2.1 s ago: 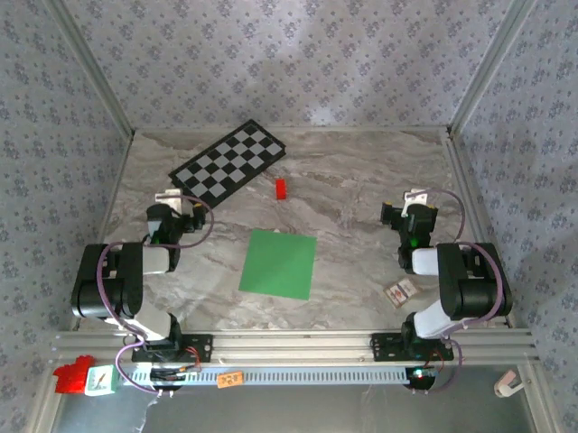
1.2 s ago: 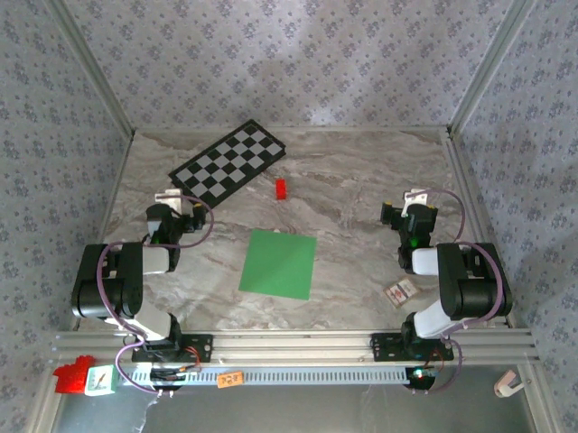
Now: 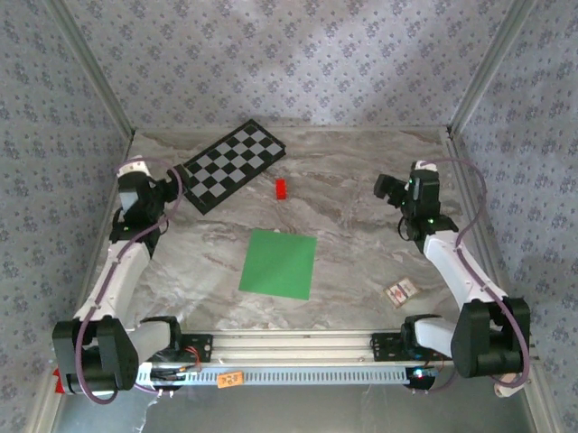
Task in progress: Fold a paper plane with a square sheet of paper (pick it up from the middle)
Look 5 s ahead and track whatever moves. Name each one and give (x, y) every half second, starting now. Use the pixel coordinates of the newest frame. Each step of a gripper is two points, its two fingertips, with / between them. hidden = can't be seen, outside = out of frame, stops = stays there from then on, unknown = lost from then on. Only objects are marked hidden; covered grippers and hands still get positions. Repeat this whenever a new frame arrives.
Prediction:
green square paper: (278, 263) (277, 261) (277, 259) (277, 254) (278, 247) (278, 244) (278, 244) (278, 244) (278, 244) (277, 244) (288, 230)
robot's left gripper: (149, 184)/(178, 169) (179, 204)/(202, 188) (188, 209)/(211, 193) (206, 221)/(230, 206) (241, 228)/(270, 223) (267, 240)/(294, 244) (265, 241)/(292, 246) (266, 240)/(291, 245) (269, 242)/(291, 246) (271, 243)/(290, 246) (276, 243)/(284, 244)
robot's right gripper: (384, 180)/(415, 191) (297, 223)/(320, 227) (275, 242)/(296, 243) (278, 224)/(299, 229) (299, 205)/(323, 213) (327, 212)/(351, 223) stops

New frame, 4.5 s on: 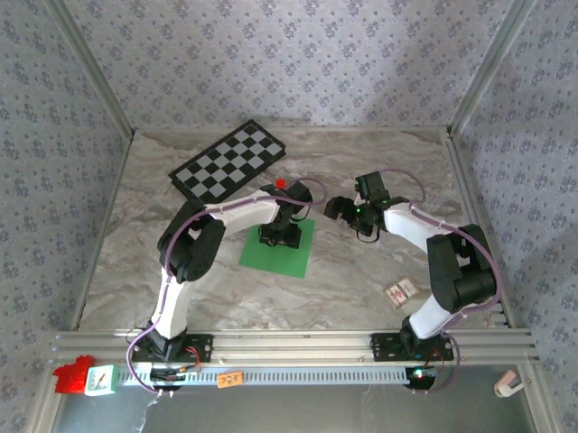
green square paper: (277, 244) (288, 230) (293, 227) (289, 236) (284, 237) stops
robot's left gripper: (271, 243)/(290, 246) (276, 243)/(284, 244) (289, 219)/(294, 217) (275, 237)/(281, 235) (270, 241)/(277, 238) (269, 241)/(276, 238) (262, 243)/(276, 238) (262, 244)/(276, 239) stops
robot's right gripper: (329, 213)/(352, 225) (330, 212)/(352, 224) (328, 202)/(347, 215) (308, 219)/(323, 227) (302, 223)/(310, 227) (289, 233)/(293, 235) (290, 234)/(294, 236) (288, 228)/(294, 232) (304, 220)/(311, 224) (300, 223)/(308, 227) (297, 226)/(304, 230)

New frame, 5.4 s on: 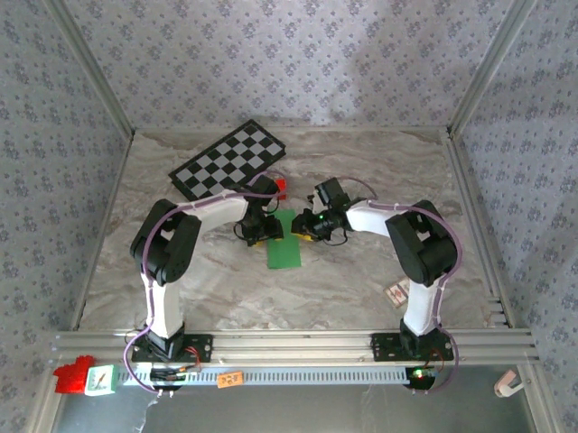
robot's left gripper: (262, 247)/(277, 243) (261, 247)/(277, 243) (261, 248)/(277, 243) (261, 248)/(277, 243) (264, 233)/(278, 228) (283, 237)/(287, 235) (276, 245)/(279, 243) (265, 238)/(268, 237) (275, 234)/(277, 233) (257, 231)/(259, 229) (277, 228)/(279, 226)

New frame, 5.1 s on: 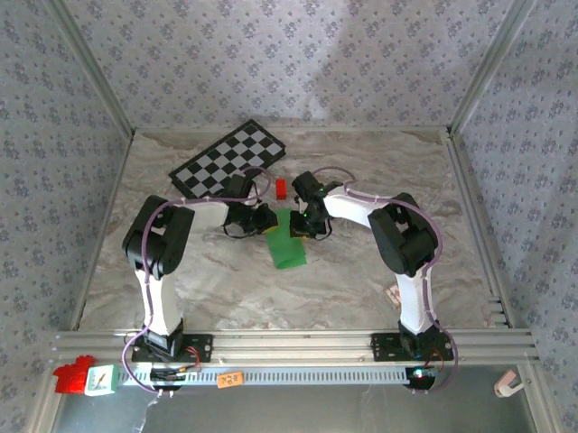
robot's left gripper: (275, 227)/(277, 225) (258, 218)/(261, 217) (272, 217)/(274, 216) (266, 211)/(268, 211) (270, 225)/(272, 224) (279, 246)/(281, 245) (268, 255)/(269, 254) (282, 247)/(283, 246) (280, 259)/(281, 258) (275, 257)/(277, 256) (281, 265)/(282, 264)

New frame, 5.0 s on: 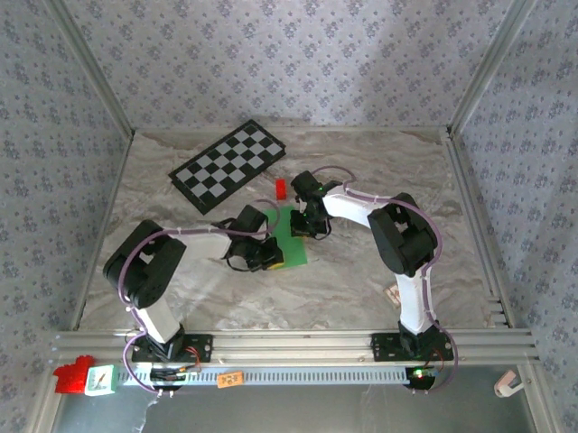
robot's left gripper: (281, 265)/(282, 264) (264, 267)/(267, 265) (269, 236)/(274, 231) (275, 231)/(280, 227) (274, 236)/(278, 233) (274, 236)/(277, 233) (275, 236)/(278, 233) (275, 236)/(278, 233) (275, 236)/(278, 233) (276, 236)/(280, 232) (279, 232)/(284, 228)
robot's right gripper: (300, 240)/(303, 240) (299, 239)/(303, 239) (294, 223)/(302, 226) (311, 237)/(323, 242) (306, 247)/(319, 253) (301, 253)/(312, 258) (298, 257)/(308, 262) (299, 250)/(305, 253) (301, 251)/(304, 253) stops

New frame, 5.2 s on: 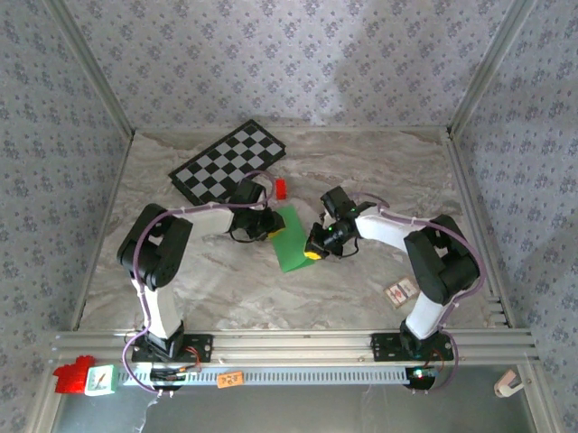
robot's left gripper: (277, 232)/(283, 228) (280, 233)/(284, 231) (281, 233)/(284, 232) (281, 233)/(283, 232) (281, 233)/(283, 232) (281, 233)/(283, 232) (281, 233)/(283, 232) (281, 233)/(283, 232) (281, 233)/(283, 232) (277, 223)/(281, 221) (252, 215)/(258, 210)
robot's right gripper: (307, 254)/(307, 254) (297, 248)/(297, 248) (288, 244)/(288, 244) (287, 243)/(287, 244) (288, 244)/(288, 244) (288, 246)/(289, 246) (287, 246)/(287, 246) (287, 246)/(287, 246) (287, 246)/(287, 247) (286, 247)/(288, 248) (280, 242)/(288, 247)

